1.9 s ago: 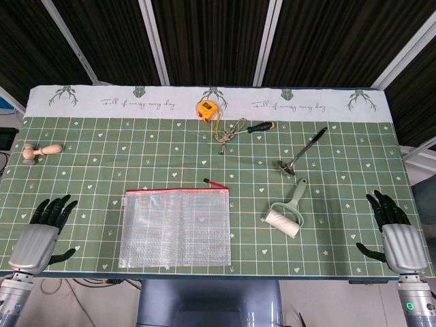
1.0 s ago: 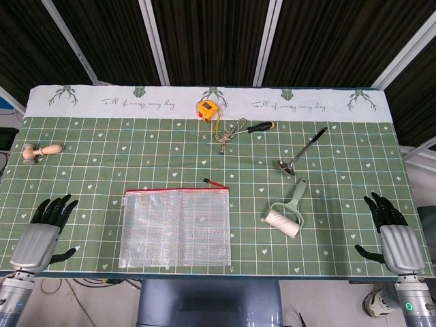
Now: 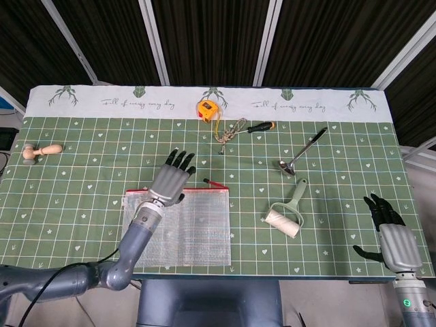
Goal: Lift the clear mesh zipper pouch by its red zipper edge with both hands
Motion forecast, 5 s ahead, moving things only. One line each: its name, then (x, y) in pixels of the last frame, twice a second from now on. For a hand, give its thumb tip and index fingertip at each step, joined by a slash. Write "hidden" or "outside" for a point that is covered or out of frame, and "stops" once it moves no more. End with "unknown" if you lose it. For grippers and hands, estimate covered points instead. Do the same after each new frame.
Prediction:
clear mesh pouch with red zipper: (176, 228) (176, 228) (176, 228) (176, 228) (176, 228) (176, 228) (184, 223) (199, 214) (209, 209) (212, 207) (213, 207)
left robot hand: (184, 196)/(195, 168) (199, 187)/(207, 167) (210, 182)/(217, 168) (213, 182)/(220, 172) (214, 183)/(220, 173) (216, 181)/(222, 172) (234, 171)/(240, 159) (248, 161)/(254, 148) (254, 156)/(261, 143) stops
right robot hand: (353, 246)/(364, 198) (353, 246)/(365, 198) (353, 247)/(366, 198) (354, 247)/(367, 198) (354, 247)/(367, 198) (354, 246)/(367, 198) (344, 244)/(358, 195) (315, 223)/(322, 189) (272, 196)/(275, 178) (254, 185)/(259, 172) (248, 180)/(253, 169)

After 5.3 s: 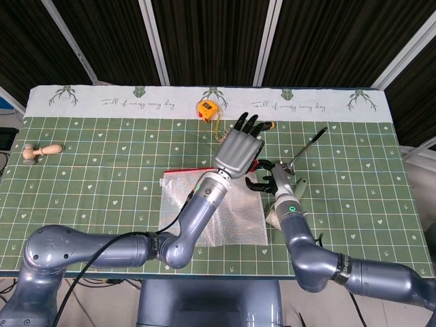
clear mesh pouch with red zipper: (213, 207) (213, 207) (214, 206) (218, 204) (228, 203) (234, 201) (235, 197) (237, 185) (242, 171) (240, 158) (235, 149)
left robot hand: (256, 156)/(264, 144) (256, 156)/(264, 143) (254, 155)/(261, 143) (249, 157)/(255, 145) (237, 159)/(242, 147) (228, 158)/(233, 147) (229, 154)/(234, 143) (227, 151)/(231, 140) (219, 148)/(223, 137) (201, 140)/(205, 131) (176, 132)/(178, 125)
right robot hand: (247, 178)/(252, 168) (250, 174)/(253, 167) (250, 173)/(253, 164) (252, 168)/(255, 158) (256, 163)/(257, 157) (258, 159)/(256, 155) (258, 154)/(257, 149) (259, 144)/(256, 139) (266, 132)/(264, 126) (278, 124)/(278, 118) (289, 123)/(291, 117)

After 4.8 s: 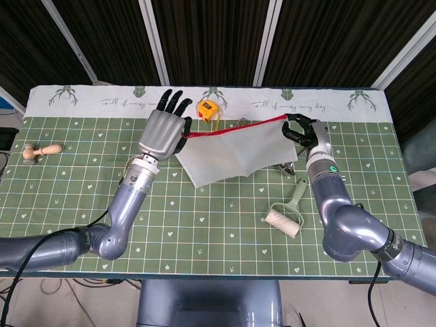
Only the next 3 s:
clear mesh pouch with red zipper: (236, 150) (233, 146) (236, 144) (244, 153) (250, 186) (252, 206) (251, 206)
left robot hand: (187, 134)/(189, 127) (161, 128)/(162, 121) (151, 125)/(152, 119) (148, 142)/(152, 107) (127, 170)/(131, 123) (96, 217)/(100, 168) (75, 248)/(77, 199)
right robot hand: (285, 122)/(286, 116) (295, 125)/(298, 119) (301, 125)/(304, 120) (286, 145)/(307, 118) (295, 172)/(321, 130) (321, 210)/(332, 160) (348, 247)/(348, 196)

